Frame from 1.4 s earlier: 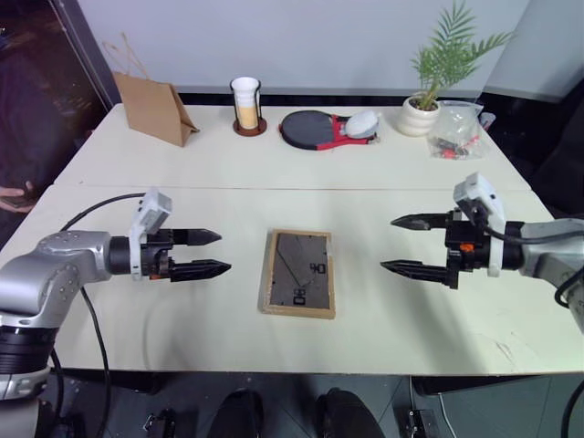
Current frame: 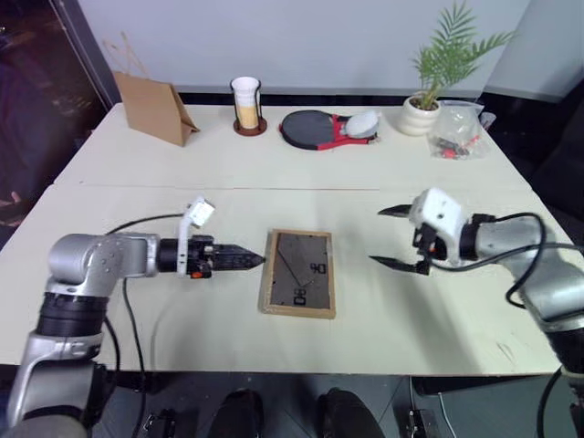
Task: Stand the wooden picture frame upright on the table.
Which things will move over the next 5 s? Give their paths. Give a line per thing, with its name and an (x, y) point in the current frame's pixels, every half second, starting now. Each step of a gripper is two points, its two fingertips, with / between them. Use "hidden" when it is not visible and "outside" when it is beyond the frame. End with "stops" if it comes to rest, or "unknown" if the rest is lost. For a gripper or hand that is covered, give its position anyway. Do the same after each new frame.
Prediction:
wooden picture frame: (299, 273) (299, 273) (289, 271) (285, 269) (298, 253) (304, 245) (308, 251) (309, 252) (306, 250) (297, 254) (294, 242)
left gripper: (261, 258)/(266, 260) (266, 275)/(276, 271) (275, 288)/(284, 284) (272, 291)/(277, 288) (280, 283)/(284, 280) (285, 279)/(289, 275) (289, 287)/(293, 284) (289, 289)/(293, 286) (286, 286)/(290, 283) (277, 289)/(282, 287) (275, 278)/(280, 274)
right gripper: (377, 213)/(369, 256) (342, 272)/(340, 281) (323, 288)/(322, 287) (318, 289)/(316, 288) (338, 270)/(336, 270) (340, 232)/(335, 242) (312, 213)/(301, 238) (316, 204)/(303, 235) (333, 194)/(320, 230) (370, 174)/(358, 220) (322, 190)/(321, 219)

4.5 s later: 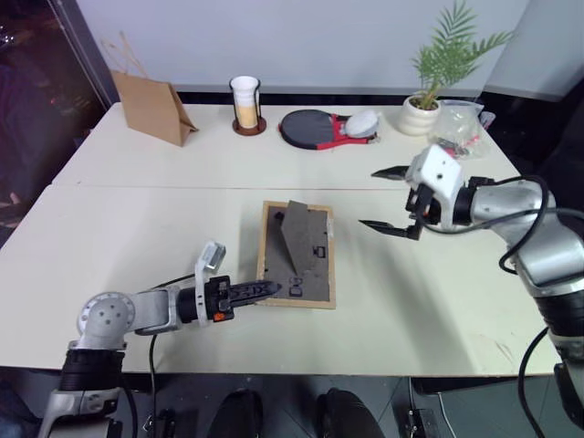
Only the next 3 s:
wooden picture frame: (297, 254) (294, 242) (299, 238) (302, 234) (304, 209) (304, 203) (298, 222)
left gripper: (277, 289)/(282, 287) (275, 278)/(280, 274) (278, 277)/(283, 274) (270, 281)/(278, 277) (236, 278)/(247, 287) (217, 276)/(229, 292) (223, 273)/(236, 290)
right gripper: (370, 174)/(358, 220) (322, 190)/(321, 219) (307, 197)/(309, 209) (306, 203)/(307, 207) (306, 221)/(305, 225) (305, 237)/(302, 244) (303, 245)/(299, 267)

